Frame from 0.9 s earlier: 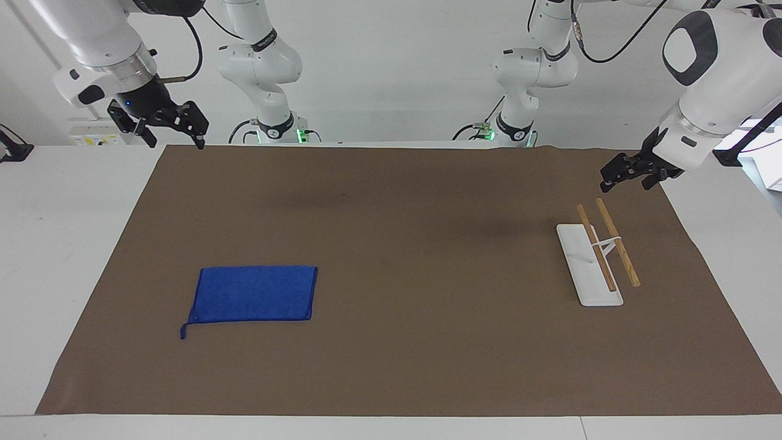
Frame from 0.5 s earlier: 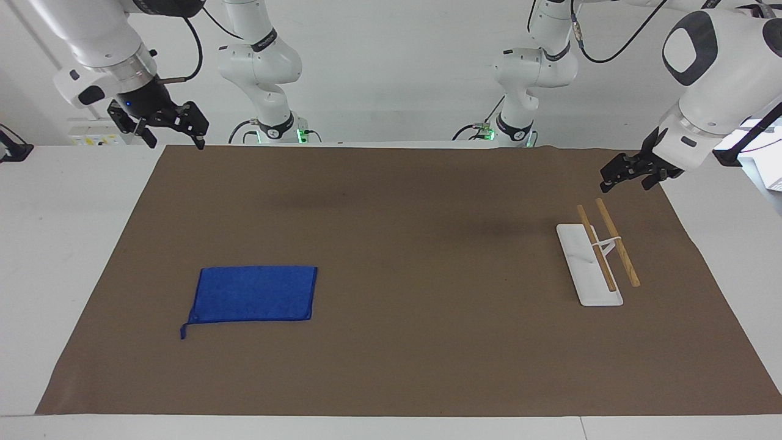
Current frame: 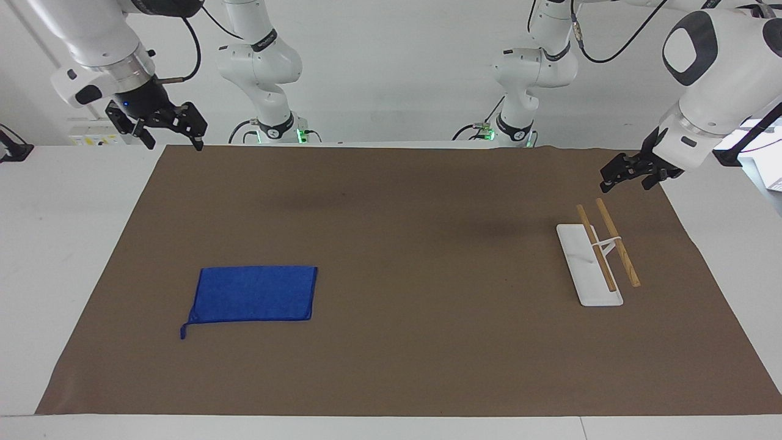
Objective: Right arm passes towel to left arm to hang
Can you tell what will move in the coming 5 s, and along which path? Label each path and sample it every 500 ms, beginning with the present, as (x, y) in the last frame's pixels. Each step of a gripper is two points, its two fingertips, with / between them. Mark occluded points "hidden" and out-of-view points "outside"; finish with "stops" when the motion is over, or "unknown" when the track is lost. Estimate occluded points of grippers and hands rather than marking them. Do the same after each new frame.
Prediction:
blue towel: (254, 293) (254, 293) (254, 293) (254, 293) (254, 293) (254, 293) (254, 289) (279, 279) (338, 255) (404, 234) (448, 219)
robot's left gripper: (606, 188)/(645, 185) (606, 188)/(645, 185) (606, 188)/(645, 185) (606, 188)/(645, 185) (606, 188)/(645, 185) (606, 188)/(645, 185) (606, 188)/(645, 185) (603, 186)/(642, 183) (616, 177)/(653, 172) (541, 206)/(563, 186) (486, 226)/(494, 200)
robot's right gripper: (155, 147)/(199, 148) (189, 220)/(231, 219) (231, 270)/(267, 268) (234, 275)/(266, 274) (238, 280)/(269, 278) (244, 279)/(265, 278) (253, 278)/(256, 278) (263, 265)/(266, 265) (354, 233)/(356, 233) (430, 208)/(431, 209) (447, 201)/(449, 202)

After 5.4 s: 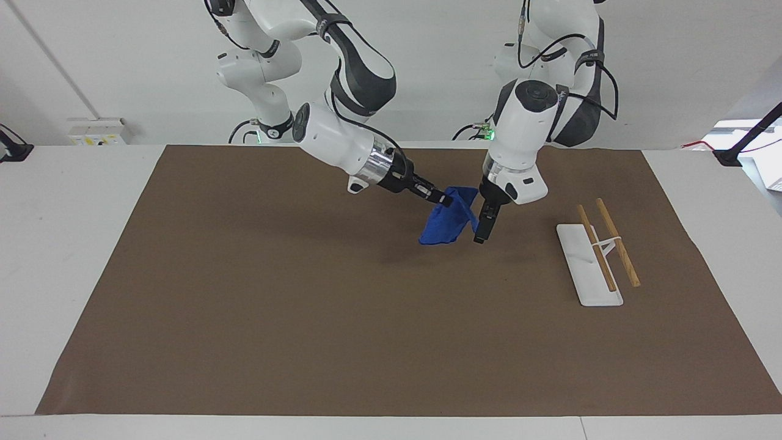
blue towel: (448, 218) (447, 218) (446, 218) (451, 218) (489, 234) (551, 242) (611, 243) (628, 247) (623, 252) (617, 251) (611, 255)
robot's left gripper: (480, 240)/(487, 214) (467, 240)/(476, 222) (471, 224)/(471, 224) (480, 215)/(481, 215) (501, 214)/(501, 213) (582, 224)/(583, 223) (674, 223)/(674, 222) (708, 229)/(709, 228) (678, 228)/(679, 228) (653, 220)/(655, 217) (652, 216)/(669, 197)
robot's right gripper: (448, 201)/(449, 202) (448, 201)/(449, 202) (448, 201)/(449, 202) (447, 201)/(449, 203) (427, 212)/(444, 216) (318, 263)/(350, 265) (204, 239)/(245, 246) (143, 163)/(188, 173) (138, 152)/(184, 160) (147, 143)/(193, 149) (142, 144)/(188, 150)

